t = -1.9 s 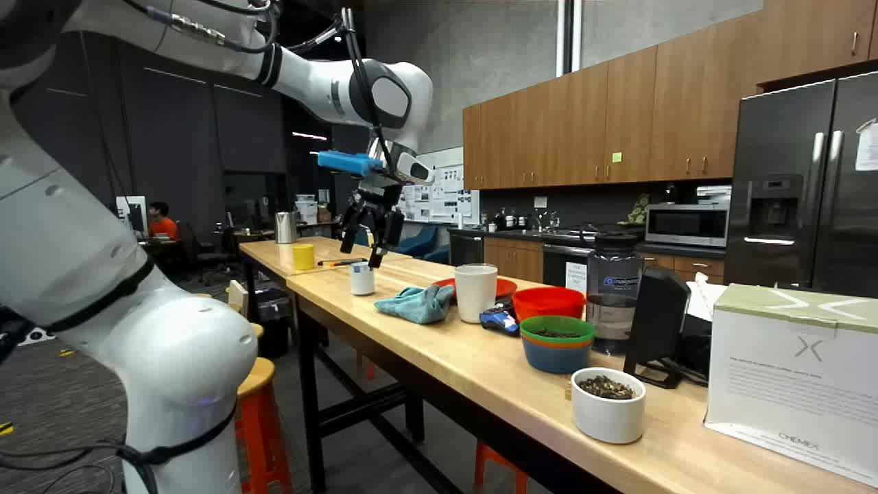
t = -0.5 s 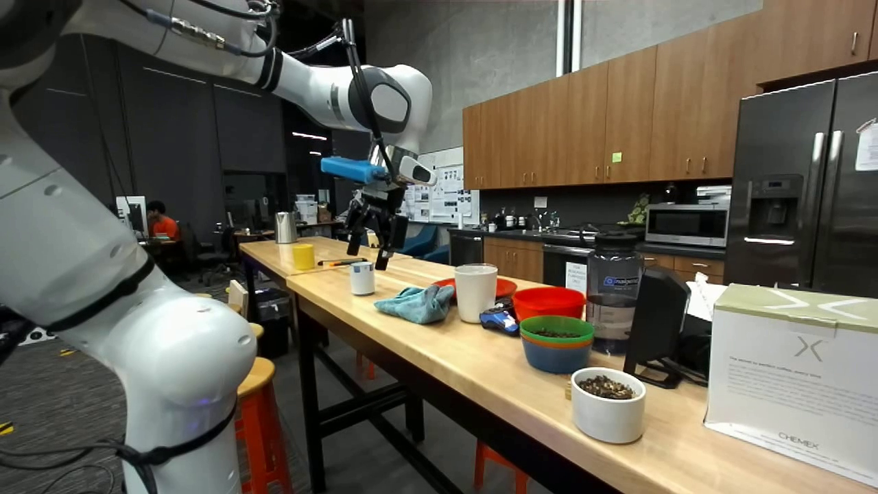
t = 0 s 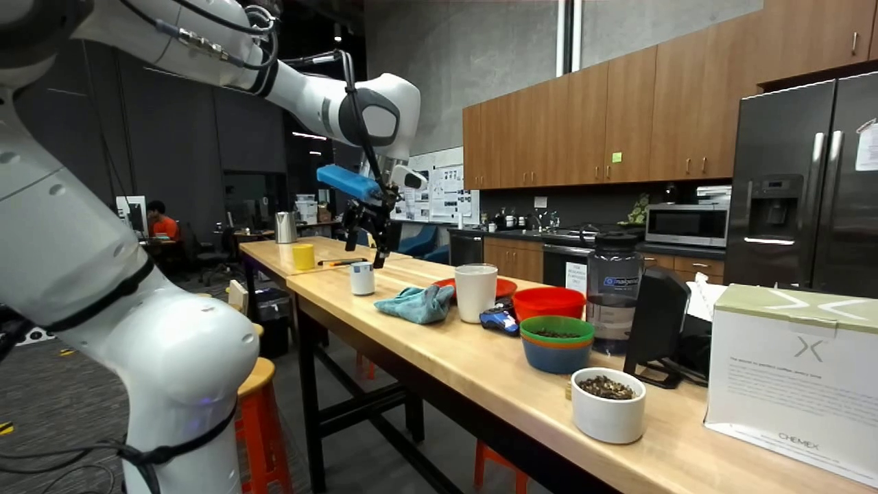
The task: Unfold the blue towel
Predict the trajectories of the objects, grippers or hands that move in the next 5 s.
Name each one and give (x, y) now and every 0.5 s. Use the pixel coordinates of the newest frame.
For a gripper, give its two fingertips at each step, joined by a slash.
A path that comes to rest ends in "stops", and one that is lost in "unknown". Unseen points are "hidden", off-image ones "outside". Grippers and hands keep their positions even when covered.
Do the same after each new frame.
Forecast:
gripper: (378, 269)/(352, 253) (356, 283)/(328, 267) (355, 290)/(322, 281) (371, 288)/(335, 286) (396, 274)/(362, 284) (413, 268)/(382, 286) (420, 283)/(390, 304) (416, 288)/(385, 307) (418, 286)/(387, 306) (416, 279)/(388, 300) (416, 277)/(390, 300)

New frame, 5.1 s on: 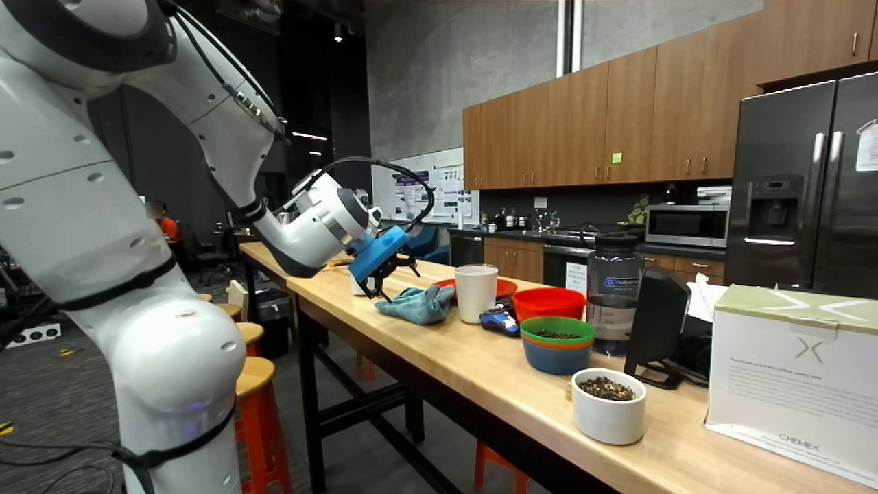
gripper: (418, 276)/(392, 299) (422, 273)/(398, 298) (422, 275)/(400, 301) (419, 273)/(399, 300) (416, 285)/(407, 296) (414, 294)/(413, 294) (421, 300)/(416, 304) (422, 298)/(415, 305) (426, 293)/(409, 309) (429, 280)/(404, 304) (425, 265)/(404, 291)

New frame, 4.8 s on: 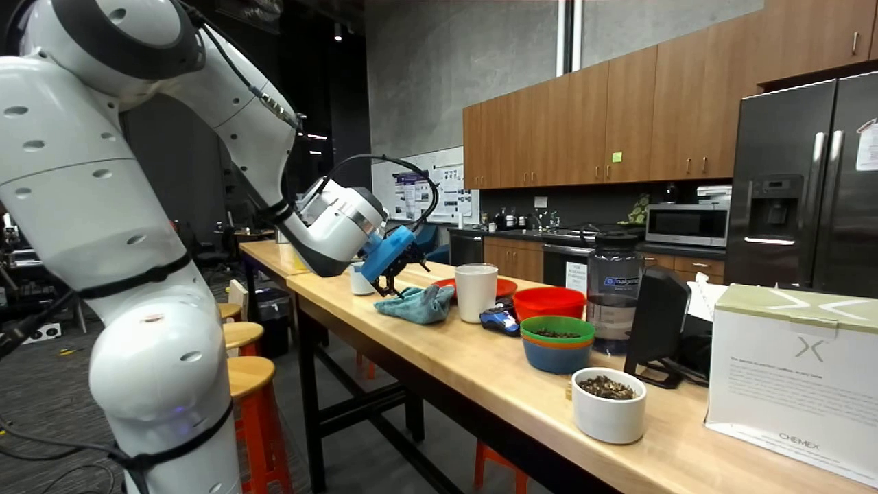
blue towel: (417, 305) (417, 305) (417, 305) (423, 307) (425, 307) (427, 306) (427, 304) (427, 300) (427, 290) (427, 283) (424, 283)
gripper: (428, 272)/(405, 296) (421, 259)/(404, 287) (428, 263)/(415, 294) (441, 285)/(425, 316) (440, 297)/(426, 315) (427, 308)/(425, 310) (418, 304)/(417, 304) (412, 289)/(412, 289) (415, 264)/(415, 265) (416, 249)/(415, 249) (408, 253)/(408, 253)

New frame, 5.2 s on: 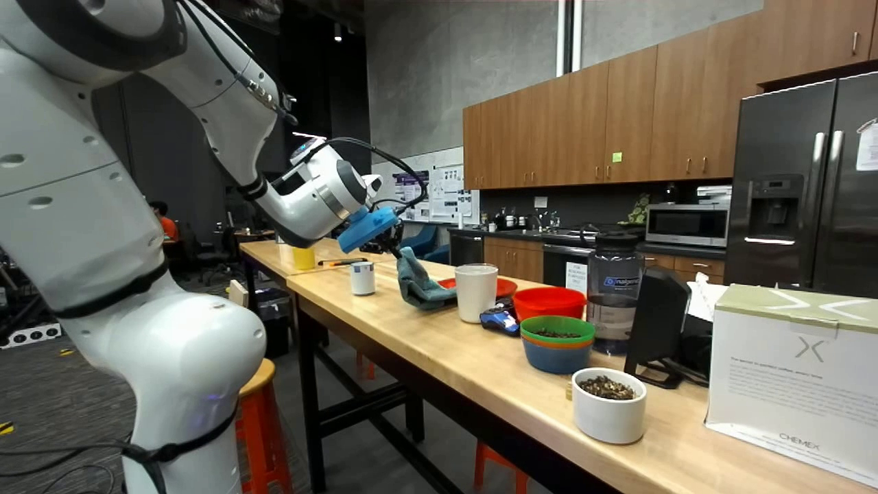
blue towel: (421, 284) (410, 271) (405, 257) (413, 270) (417, 287) (421, 284) (436, 268) (438, 272) (438, 279) (422, 291) (404, 303)
gripper: (400, 256)/(400, 256) (401, 236)/(400, 236) (406, 194)/(406, 194) (415, 213)/(415, 213) (420, 246)/(419, 246) (431, 244)/(431, 244) (455, 208)/(454, 208) (465, 185)/(465, 185) (421, 227)/(421, 227) (379, 255)/(379, 255) (368, 265)/(368, 265)

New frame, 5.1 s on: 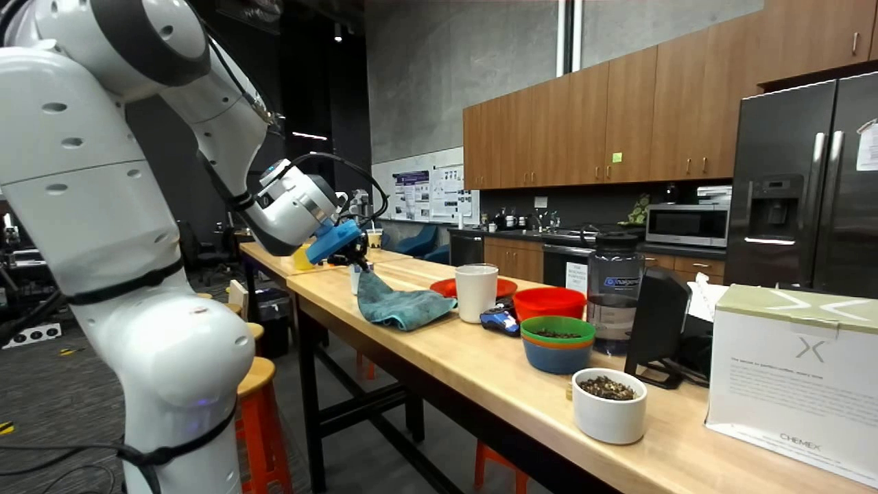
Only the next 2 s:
gripper: (367, 266)/(367, 266) (370, 272)/(360, 277) (393, 292)/(367, 303) (422, 281)/(389, 296) (425, 254)/(391, 273)

